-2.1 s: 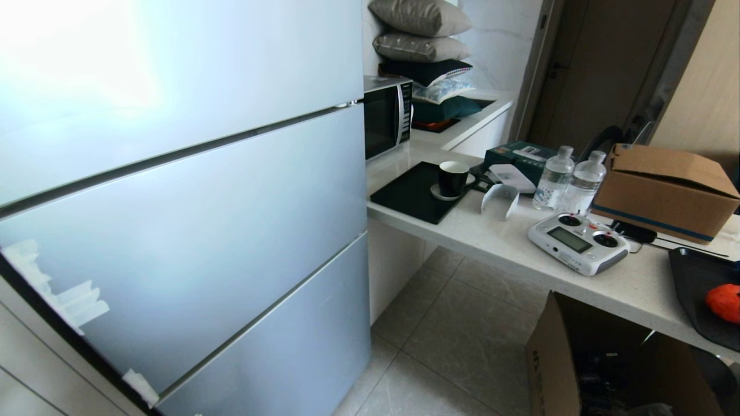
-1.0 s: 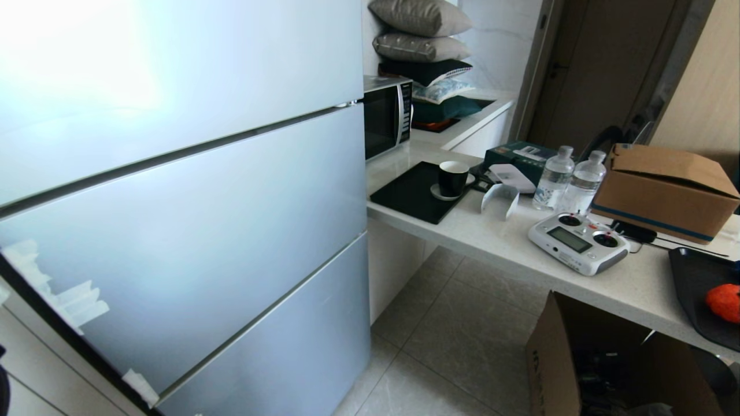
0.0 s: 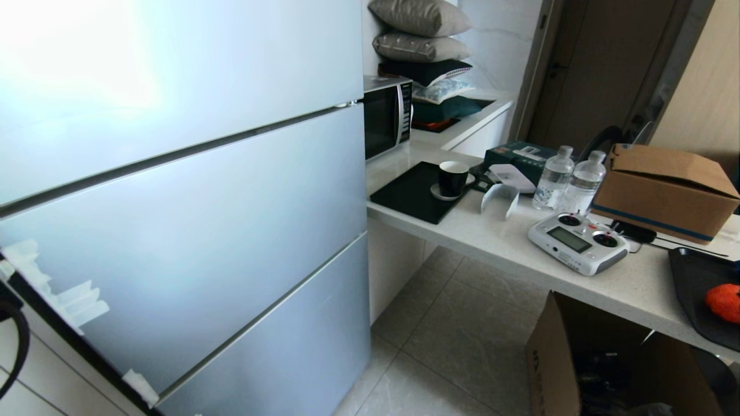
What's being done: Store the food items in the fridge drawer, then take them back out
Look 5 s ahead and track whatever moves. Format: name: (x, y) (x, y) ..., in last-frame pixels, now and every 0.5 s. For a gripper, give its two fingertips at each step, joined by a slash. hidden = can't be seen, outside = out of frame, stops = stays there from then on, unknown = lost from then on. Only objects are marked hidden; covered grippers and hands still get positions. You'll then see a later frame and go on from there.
left gripper: (10, 263)/(14, 269) (10, 265)/(14, 271) (10, 267)/(14, 273) (20, 272)/(25, 279) (29, 288)/(34, 295) (40, 300)/(45, 307) (52, 312)/(56, 319) (54, 313)/(59, 320) outside (20, 269)/(25, 276) (32, 277)/(37, 284)

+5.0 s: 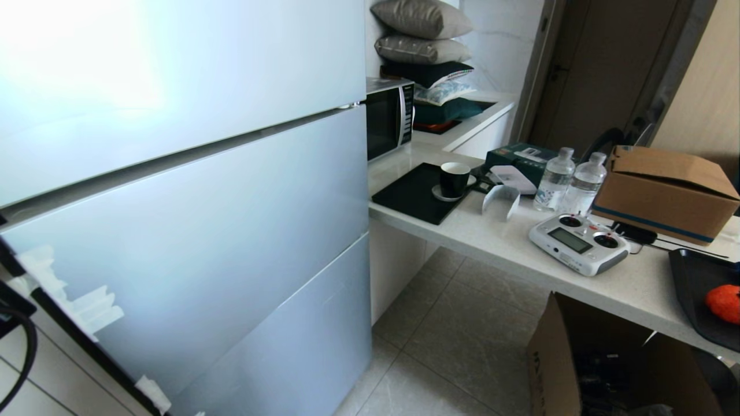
left gripper: (32, 277)/(37, 284) (40, 296)/(45, 303) (61, 321)/(66, 327) (81, 345)/(87, 352) outside outside (1, 254)/(5, 260) (10, 251)/(14, 258) (21, 258)/(26, 266) (37, 280)/(42, 288) (53, 305)/(57, 312)

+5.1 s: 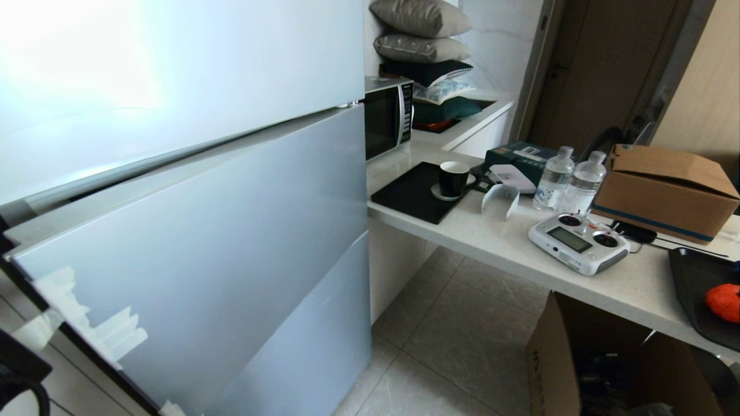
silver fridge door with white tape: (215, 252) (219, 257) (222, 261) (227, 264) (231, 266) (233, 268) (233, 269) (234, 271) (240, 273) (306, 278) (401, 270)
left gripper: (57, 312)/(61, 319) (77, 325)/(82, 333) (98, 339)/(102, 346) (115, 341)/(120, 349) (127, 346)/(132, 353) (142, 355)/(148, 363) (141, 364)/(147, 372) (147, 369)/(153, 377) (157, 370)/(163, 378) (162, 373)/(167, 381) (95, 380)/(102, 387)

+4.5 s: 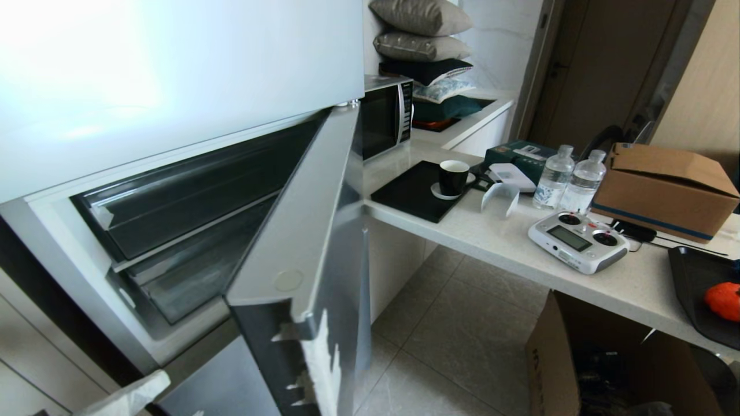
silver fridge door with white tape: (310, 278) (408, 270) (463, 251) (488, 230) (494, 218) (490, 206) (473, 188) (478, 185) (519, 191) (628, 213) (705, 234)
left gripper: (162, 373)/(168, 381) (90, 380)/(97, 387) outside outside outside outside outside outside outside outside outside

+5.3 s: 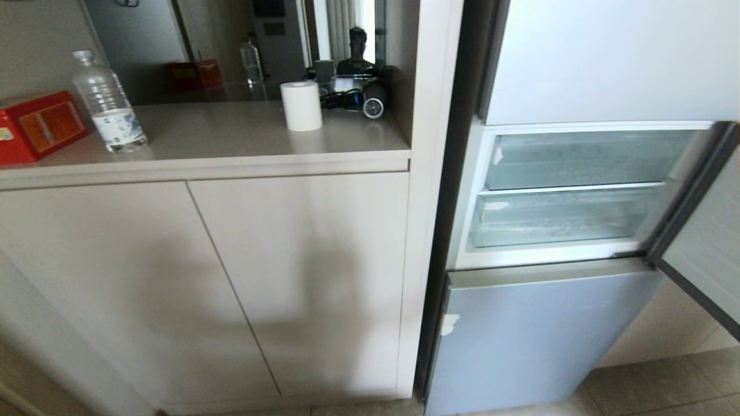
silver fridge door with white tape: (734, 243) (738, 283) hidden hidden hidden hidden hidden hidden hidden hidden hidden
right gripper: outside outside outside outside (664, 276)/(667, 272) (616, 281)/(618, 278) (598, 288)/(601, 285) (573, 277)/(576, 276) (558, 260)/(582, 260) (549, 247)/(584, 246) (542, 237)/(581, 237)

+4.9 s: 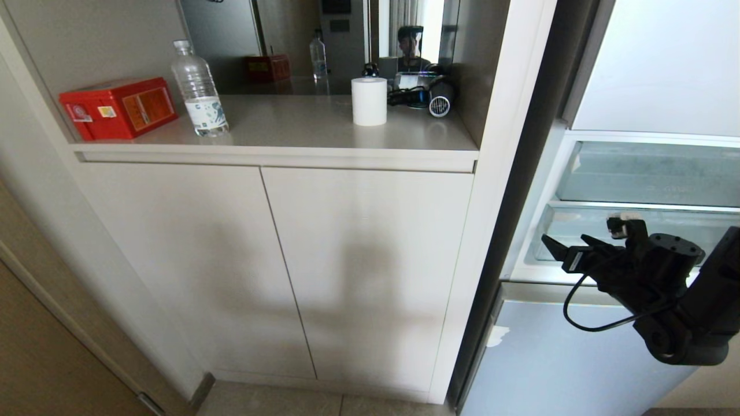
right gripper: (542, 237)/(582, 237) (540, 236)/(581, 236) (540, 231)/(580, 231) (539, 230)/(580, 231) (539, 227)/(581, 228) (540, 222)/(583, 223) (541, 223)/(584, 223) (542, 223)/(579, 223) (541, 225)/(553, 224) (544, 229)/(548, 227) (547, 233)/(555, 231)

